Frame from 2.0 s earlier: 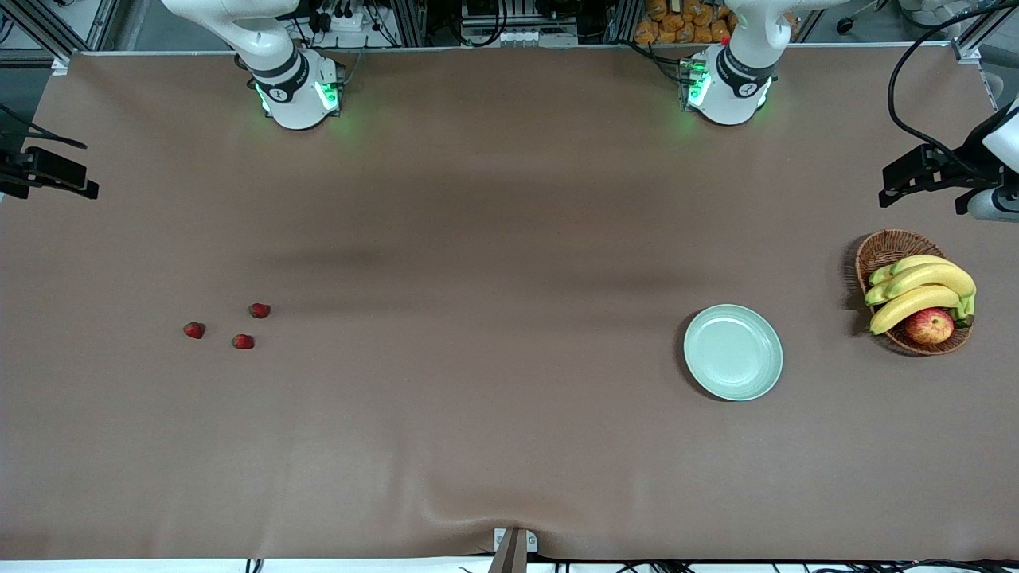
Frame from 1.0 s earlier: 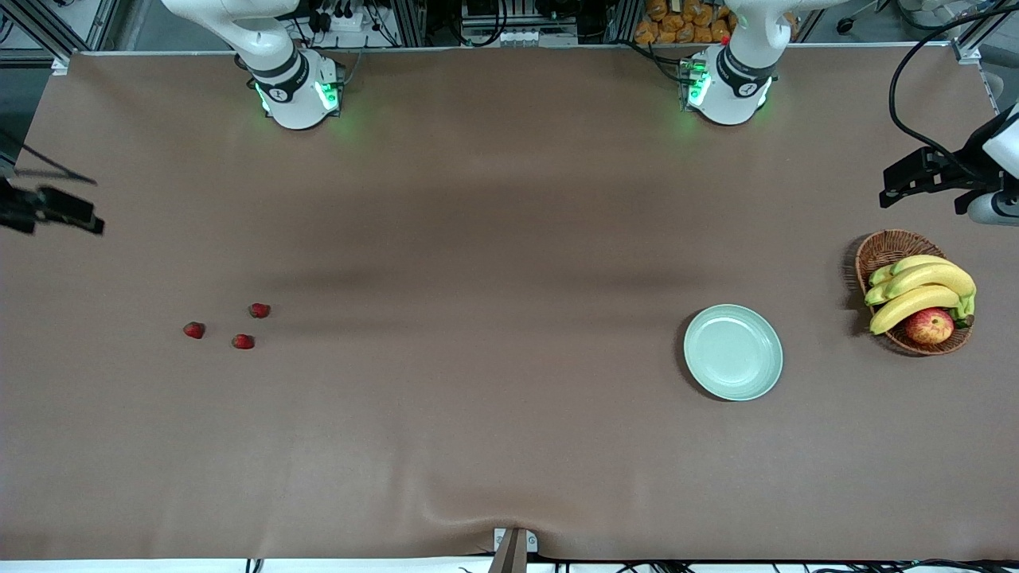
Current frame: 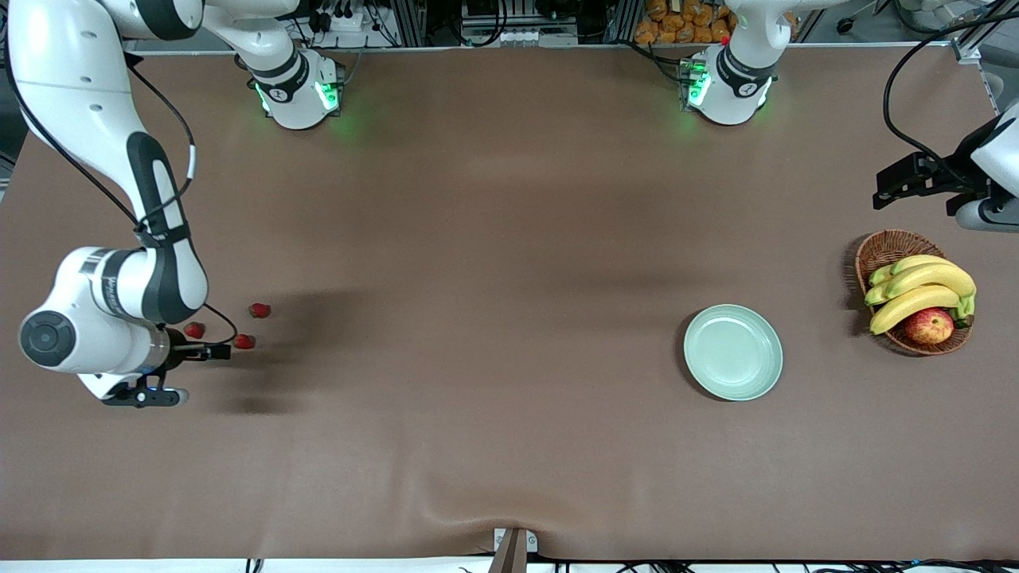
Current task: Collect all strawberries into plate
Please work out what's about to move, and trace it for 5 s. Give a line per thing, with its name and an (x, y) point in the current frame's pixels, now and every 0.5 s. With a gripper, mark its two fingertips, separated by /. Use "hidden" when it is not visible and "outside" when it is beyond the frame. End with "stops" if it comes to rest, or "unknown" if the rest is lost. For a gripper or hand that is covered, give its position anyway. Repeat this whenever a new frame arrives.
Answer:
red strawberry: (242, 341) (242, 341) (242, 341) hidden hidden hidden hidden hidden hidden (567, 307) hidden
robot's left gripper: (877, 204)/(944, 209) (877, 205)/(944, 210) (872, 208)/(939, 213) (870, 210)/(935, 215) (859, 224)/(923, 230) (795, 265)/(849, 272) (738, 272)/(788, 278) (694, 281)/(740, 283) (641, 290)/(682, 278) (584, 305)/(620, 284) (568, 315)/(596, 298)
robot's right gripper: (181, 353)/(225, 353) (202, 351)/(243, 354) (218, 342)/(252, 344) (236, 344)/(250, 345) (321, 355)/(335, 355) (477, 310)/(492, 311) (549, 285)/(564, 285) (559, 299)/(579, 300) (507, 320)/(544, 327) (347, 338)/(383, 350) (247, 327)/(282, 332)

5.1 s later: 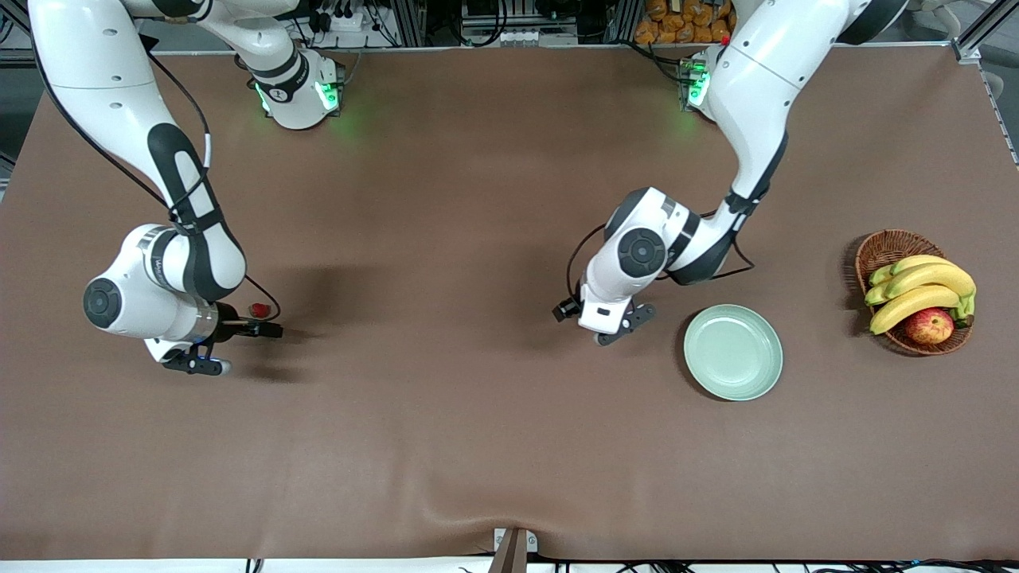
red strawberry: (260, 310) (260, 310) (260, 310) (261, 312) hidden hidden hidden hidden (568, 328) hidden hidden
robot's left gripper: (564, 314)/(592, 297) (557, 313)/(580, 299) (562, 312)/(573, 305) (600, 334)/(611, 327) (697, 347)/(711, 343) (731, 348)/(748, 345) (707, 350)/(747, 340) (650, 340)/(688, 323) (604, 331)/(638, 306) (575, 337)/(598, 304) (564, 342)/(580, 305)
robot's right gripper: (243, 328)/(279, 332) (234, 315)/(268, 318) (251, 310)/(263, 311) (259, 327)/(271, 327) (394, 315)/(406, 318) (512, 312)/(521, 318) (560, 305)/(569, 310) (524, 315)/(551, 334) (354, 340)/(384, 359) (217, 333)/(261, 337) (166, 346)/(209, 340)

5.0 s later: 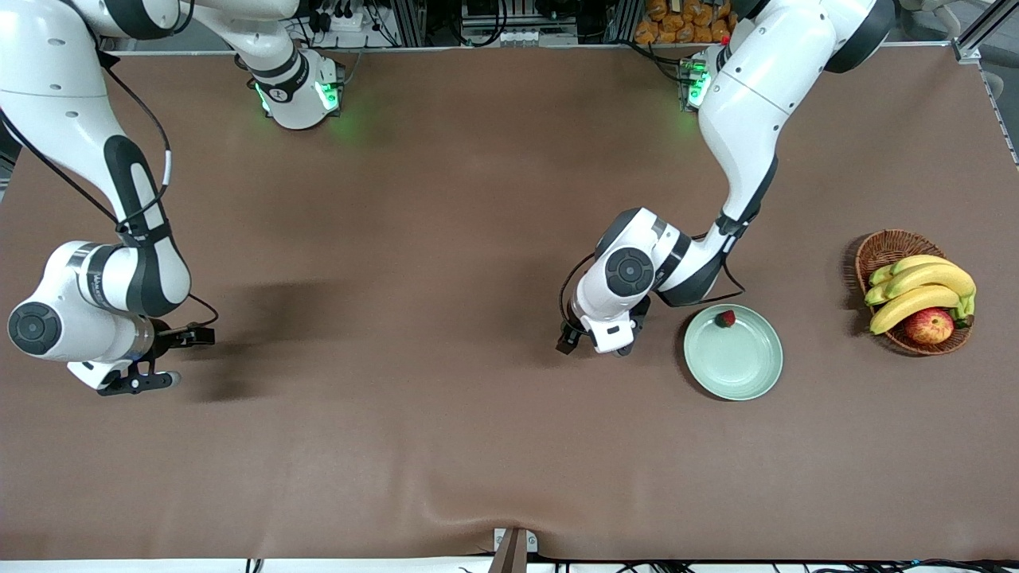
red strawberry: hidden hidden hidden hidden hidden hidden hidden (542, 318) (569, 323) (569, 333) (570, 343)
robot's left gripper: (564, 342)/(580, 305) (566, 341)/(580, 309) (570, 332)/(575, 320) (582, 343)/(588, 331) (649, 356)/(658, 345) (685, 357)/(696, 348) (714, 357)/(728, 350) (696, 361)/(732, 342) (633, 347)/(667, 322) (618, 343)/(650, 315) (582, 346)/(606, 311)
robot's right gripper: (167, 346)/(210, 340) (169, 343)/(207, 334) (181, 332)/(200, 328) (184, 330)/(195, 328) (190, 343)/(202, 341) (293, 337)/(304, 337) (456, 309)/(465, 314) (541, 308)/(549, 314) (563, 315)/(571, 321) (517, 331)/(538, 356) (405, 335)/(432, 358)

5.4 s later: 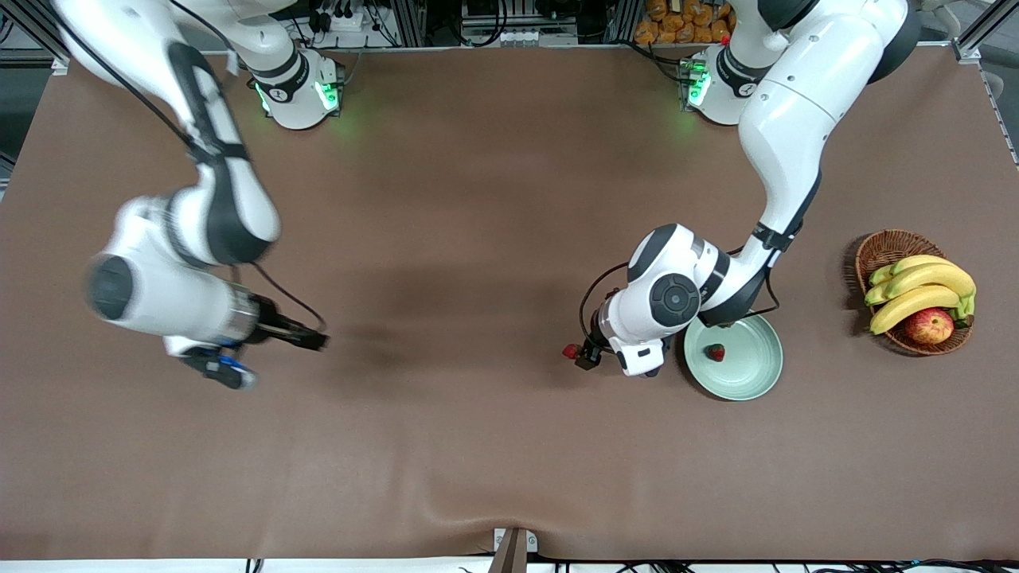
red strawberry: (570, 350) (570, 350) (570, 350) (570, 350) (570, 350) (573, 352) (596, 357) (647, 362) (710, 366) (730, 376) (723, 380)
robot's left gripper: (581, 354)/(598, 316) (575, 359)/(586, 320) (576, 363)/(586, 325) (575, 362)/(584, 329) (570, 359)/(579, 330) (572, 352)/(576, 339) (590, 363)/(595, 350) (651, 364)/(661, 354) (714, 368)/(726, 362) (768, 374)/(808, 369) (826, 344)/(884, 342)
robot's right gripper: (284, 322)/(323, 339) (150, 268)/(201, 274) (82, 247)/(141, 247) (53, 239)/(116, 239) (44, 237)/(108, 236) (76, 224)/(134, 222) (56, 222)/(117, 220) (47, 230)/(109, 229) (46, 231)/(109, 229) (48, 237)/(110, 235) (50, 238)/(112, 237)

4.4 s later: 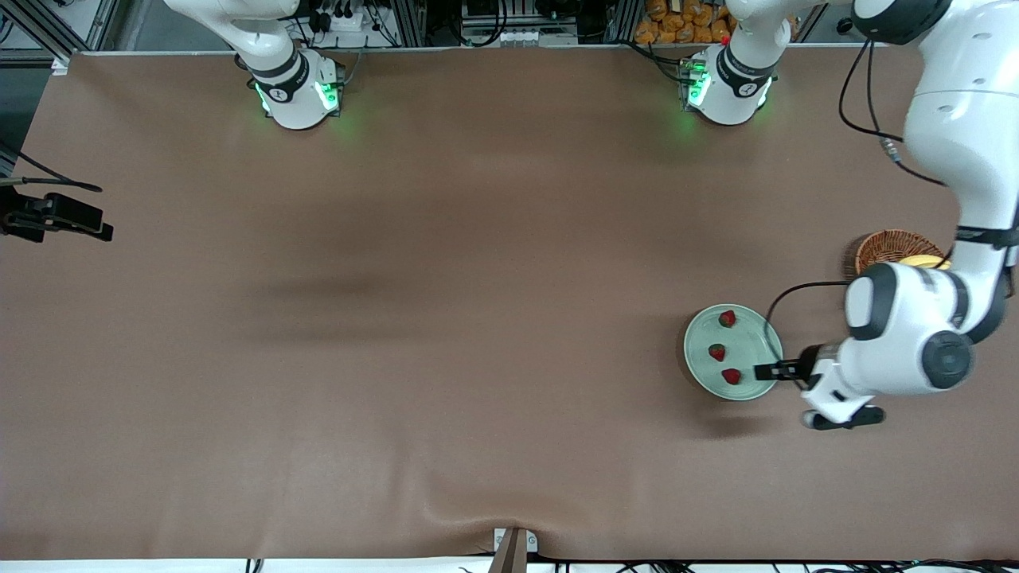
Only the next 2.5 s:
robot's left gripper: (761, 373)/(798, 368) (821, 352)/(877, 350) (845, 235)/(912, 231) (890, 213)/(959, 207) (906, 191)/(975, 186) (889, 184)/(958, 180)

